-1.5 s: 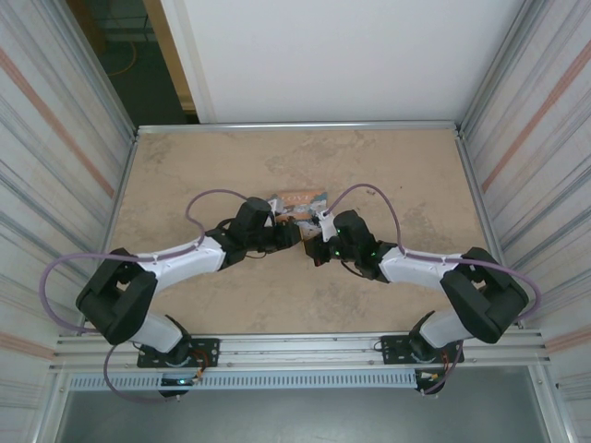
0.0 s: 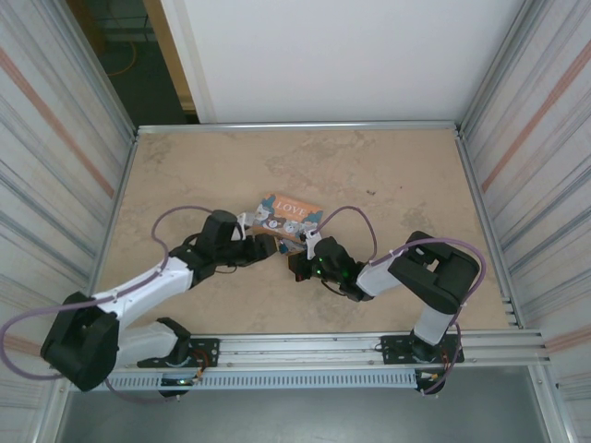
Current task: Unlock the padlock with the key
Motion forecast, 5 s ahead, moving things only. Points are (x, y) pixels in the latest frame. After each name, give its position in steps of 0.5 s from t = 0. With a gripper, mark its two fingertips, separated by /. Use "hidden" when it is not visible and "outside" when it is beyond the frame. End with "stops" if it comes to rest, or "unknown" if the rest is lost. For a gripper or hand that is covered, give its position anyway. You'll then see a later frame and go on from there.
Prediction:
orange LOVE tin box: (287, 220) (286, 221) (285, 223) (283, 224) (282, 222) (278, 224) (280, 223) (282, 225) (275, 231) (275, 236) (276, 239)
small blue padlock: (285, 248) (282, 249) (279, 250) (276, 251) (274, 249) (274, 252) (275, 251) (276, 253) (271, 258) (272, 263) (274, 267)
small silver key: (290, 255) (287, 256) (283, 258) (280, 259) (277, 258) (275, 259) (274, 258) (275, 260) (268, 264) (270, 270) (274, 274)
robot's left gripper: (266, 252)/(278, 247) (255, 259)/(267, 253) (260, 255)/(268, 248) (263, 257)/(270, 250) (266, 258)/(272, 251) (268, 257)/(273, 252) (273, 252)/(275, 249) (273, 252)/(275, 250) (266, 256)/(267, 254) (264, 265)/(265, 263) (268, 268)/(269, 266)
robot's right gripper: (287, 256)/(288, 256) (284, 260)/(285, 260) (281, 262)/(282, 262) (279, 262)/(279, 262) (276, 260)/(277, 260) (274, 262)/(274, 262) (273, 261)/(273, 261) (274, 262)/(278, 262) (276, 261)/(289, 259) (280, 272)/(299, 256) (281, 289)/(291, 265)

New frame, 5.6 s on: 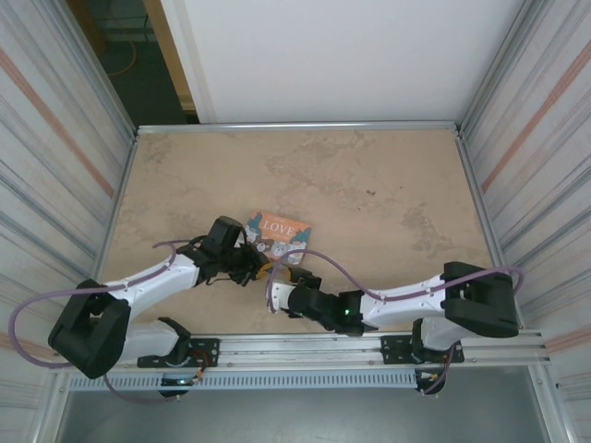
small blue padlock: (274, 267) (276, 267) (277, 268) (277, 268) hidden hidden hidden (280, 269) (281, 269) (291, 271) (292, 271)
small silver key: (276, 274) hidden hidden hidden hidden hidden hidden hidden (285, 276) (296, 279) (296, 279)
robot's left gripper: (269, 268)/(270, 266) (272, 268)/(274, 266) (274, 268)/(276, 266) (274, 268)/(276, 266) (275, 267)/(276, 265) (275, 267)/(277, 264) (277, 272)/(279, 269) (278, 272)/(279, 270) (270, 277)/(279, 265) (248, 262)/(261, 252) (237, 259)/(251, 250)
robot's right gripper: (282, 290)/(287, 273) (280, 279)/(283, 270) (276, 274)/(278, 270) (276, 272)/(277, 271) (277, 269)/(277, 269) (278, 268)/(278, 268) (280, 273)/(281, 273) (281, 274)/(281, 274) (285, 274)/(285, 274) (296, 277)/(297, 277) (298, 276)/(298, 276)

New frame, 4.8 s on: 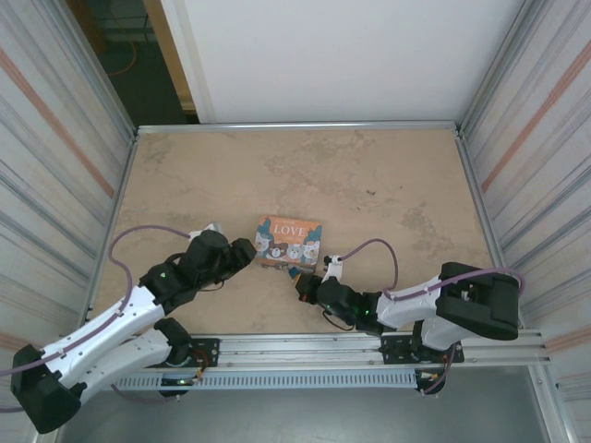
small silver key: (297, 280) (295, 279) (287, 281) (287, 282) (286, 282) (285, 279) stops
robot's left gripper: (239, 259)/(253, 249) (234, 259)/(250, 250) (226, 256)/(243, 246) (223, 247)/(241, 238) (239, 242)/(255, 235) (251, 244)/(264, 238) (253, 252)/(263, 248) (255, 261)/(266, 256) (248, 249)/(260, 246) (263, 236)/(267, 235) (270, 237)/(273, 236)
robot's right gripper: (298, 276)/(298, 276) (296, 278)/(296, 278) (298, 278)/(303, 281) (297, 265)/(320, 272) (288, 270)/(311, 272) (284, 262)/(307, 262) (291, 251)/(316, 250) (291, 239)/(316, 237) (306, 243)/(328, 240) (296, 261)/(315, 256) (286, 260)/(303, 255)

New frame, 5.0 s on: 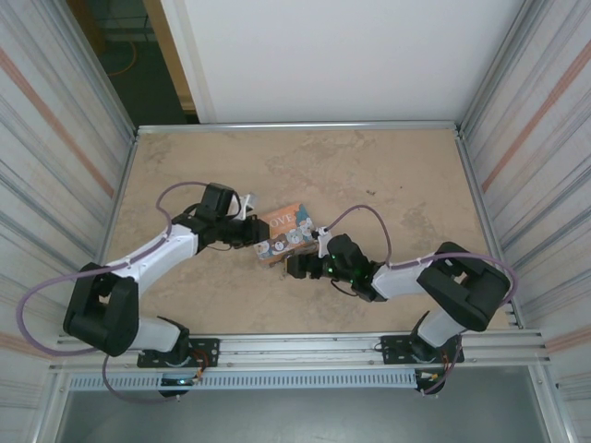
orange LOVE tin box: (284, 234) (283, 233) (282, 233) (282, 233) (281, 233) (281, 234) (280, 234) (276, 233) stops
small blue padlock: (290, 268) hidden hidden hidden (290, 266) (290, 267) (292, 265) (292, 256) (297, 249) (303, 246) (315, 249)
small silver key: (284, 276) (284, 276) (284, 275) (284, 275) (285, 275) (287, 275) (288, 273) (288, 264) (292, 256) (300, 253) (311, 255)
robot's left gripper: (270, 236)/(273, 236) (270, 239)/(273, 238) (270, 239)/(273, 238) (270, 239)/(272, 238) (270, 239)/(272, 238) (269, 240)/(271, 239) (267, 249)/(269, 248) (269, 249)/(271, 249) (269, 249)/(271, 249) (265, 246)/(274, 244) (242, 227)/(255, 225)
robot's right gripper: (286, 260)/(303, 255) (281, 260)/(297, 256) (279, 261)/(290, 257) (281, 260)/(289, 257) (285, 259)/(288, 259) (289, 260)/(290, 260) (293, 255)/(293, 255) (294, 248)/(294, 248) (299, 241)/(299, 241) (307, 236)/(307, 236) (317, 236)/(318, 236)

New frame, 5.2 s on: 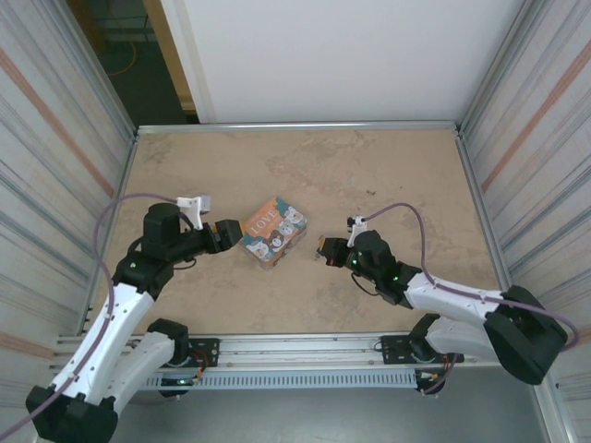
small blue padlock: (320, 250) (336, 266) (347, 289) (353, 303) (352, 306) stops
small silver key: (317, 257) (333, 273) (346, 297) (352, 310) stops
robot's left gripper: (229, 229)/(244, 227) (208, 238)/(233, 238) (205, 240)/(230, 241) (203, 240)/(229, 241) (203, 243)/(229, 243) (203, 243)/(229, 243) (202, 243)/(229, 243) (201, 242)/(228, 242) (188, 236)/(218, 235) (174, 230)/(208, 228) (161, 218)/(198, 216)
robot's right gripper: (323, 241)/(323, 241) (338, 256)/(339, 256) (350, 286)/(351, 286) (352, 293)/(352, 293) (349, 296)/(349, 296) (346, 297)/(347, 297) (345, 296)/(349, 296) (343, 286)/(353, 285) (350, 245)/(370, 245) (379, 225)/(412, 227) (396, 223)/(431, 225)

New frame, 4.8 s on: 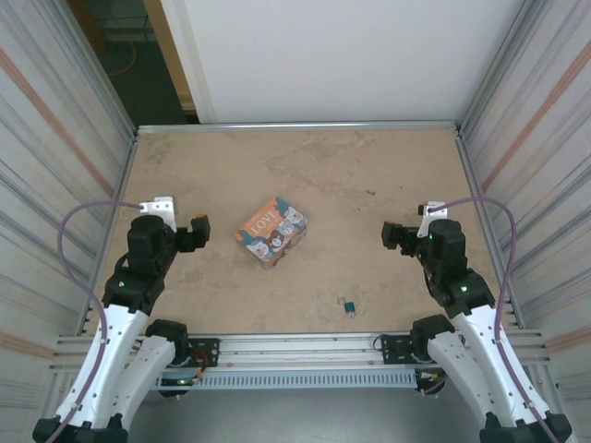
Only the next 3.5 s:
robot's left gripper: (165, 219)/(202, 218) (164, 219)/(199, 217) (171, 221)/(205, 220) (179, 214)/(211, 214) (179, 210)/(210, 212) (184, 201)/(214, 204) stops
robot's right gripper: (391, 222)/(426, 223) (403, 225)/(437, 230) (400, 224)/(432, 229) (392, 218)/(423, 219) (396, 211)/(425, 212) (391, 202)/(419, 202) (393, 203)/(423, 206) (393, 203)/(423, 206)

